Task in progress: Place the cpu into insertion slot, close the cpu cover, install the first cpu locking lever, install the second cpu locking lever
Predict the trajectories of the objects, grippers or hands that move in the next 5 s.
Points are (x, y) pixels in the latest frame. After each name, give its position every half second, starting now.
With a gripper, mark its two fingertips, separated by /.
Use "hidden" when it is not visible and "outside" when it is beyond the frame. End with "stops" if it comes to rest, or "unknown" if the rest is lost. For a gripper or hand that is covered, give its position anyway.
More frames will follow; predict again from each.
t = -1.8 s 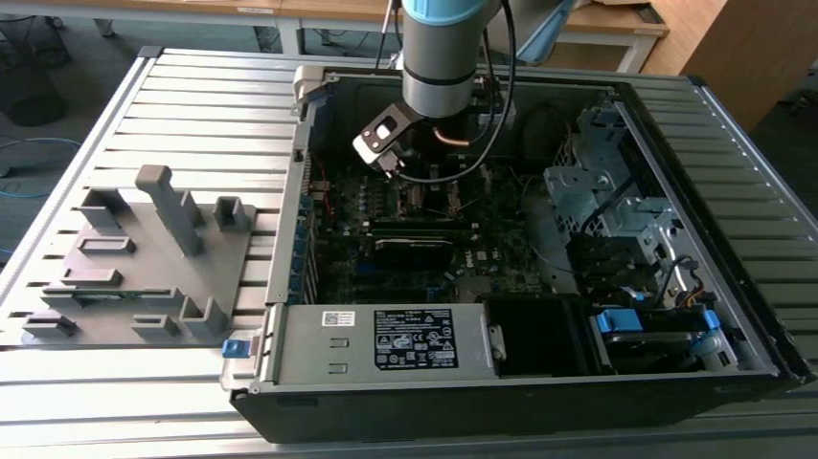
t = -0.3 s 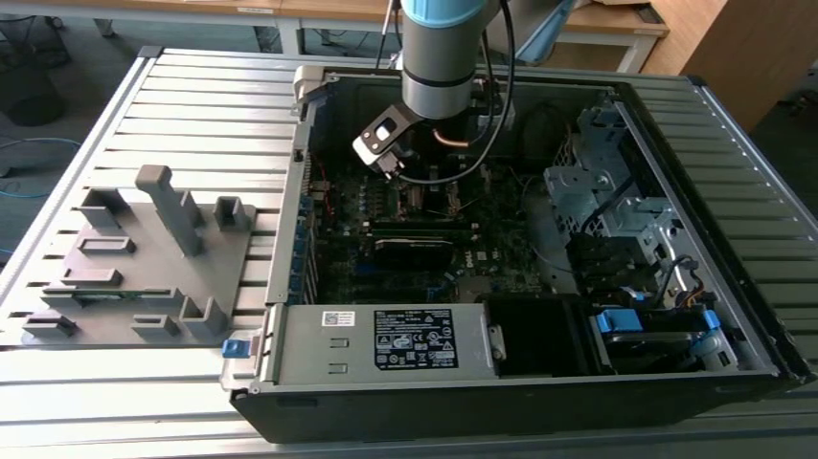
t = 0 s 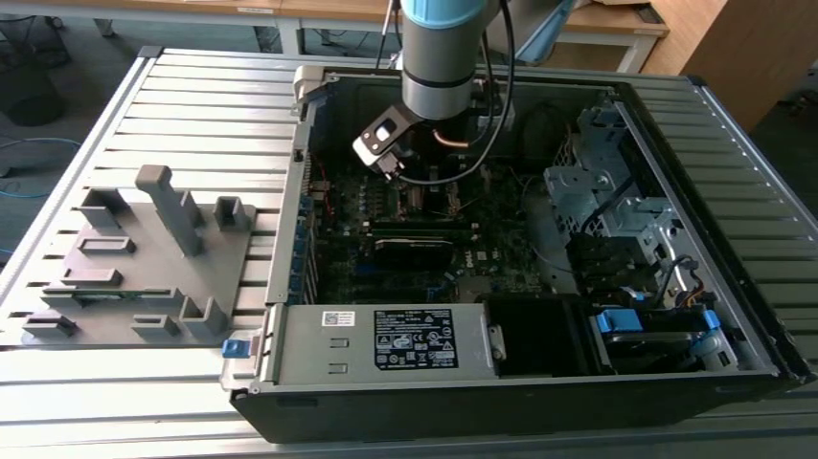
gripper: (431, 214)/(429, 191) (431, 217)/(429, 187) (431, 215)/(429, 185) (432, 211)/(430, 181) (433, 209)/(430, 179) (433, 209)/(430, 179) (432, 205)/(431, 185) (432, 201)/(431, 190) stops

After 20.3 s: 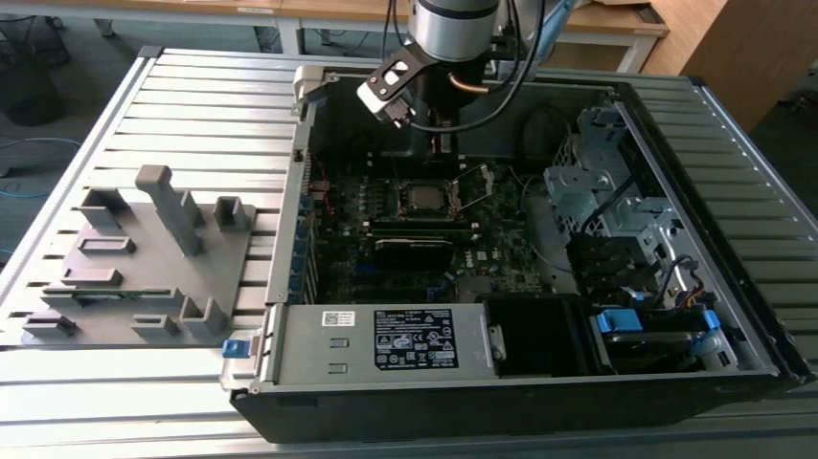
gripper: (437, 171)/(437, 171) (441, 171)/(441, 171) (445, 171)/(445, 171) (449, 171)/(449, 171) (449, 171)/(449, 171) (449, 170)/(449, 170) (449, 169)/(449, 169) stops

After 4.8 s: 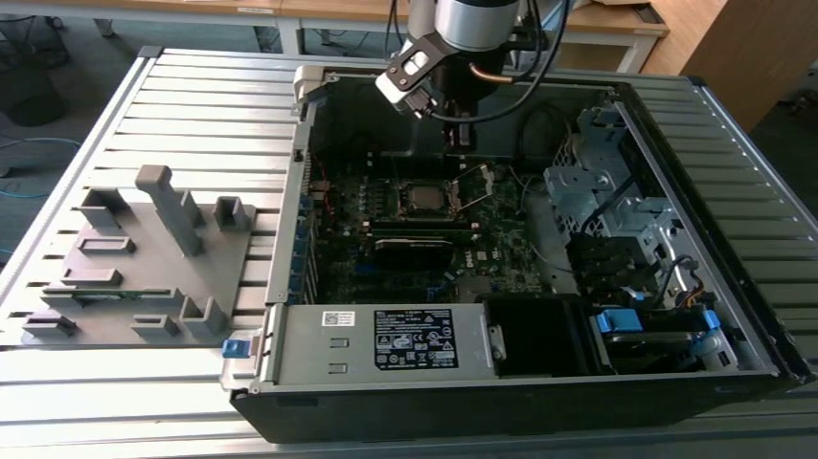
gripper: (452, 165)/(452, 165) (457, 165)/(457, 165) (464, 165)/(464, 165) (468, 165)/(468, 165) (473, 165)/(473, 165) (479, 165)/(479, 165) (484, 165)/(484, 165) (490, 165)/(490, 165) (496, 165)/(496, 165) stops

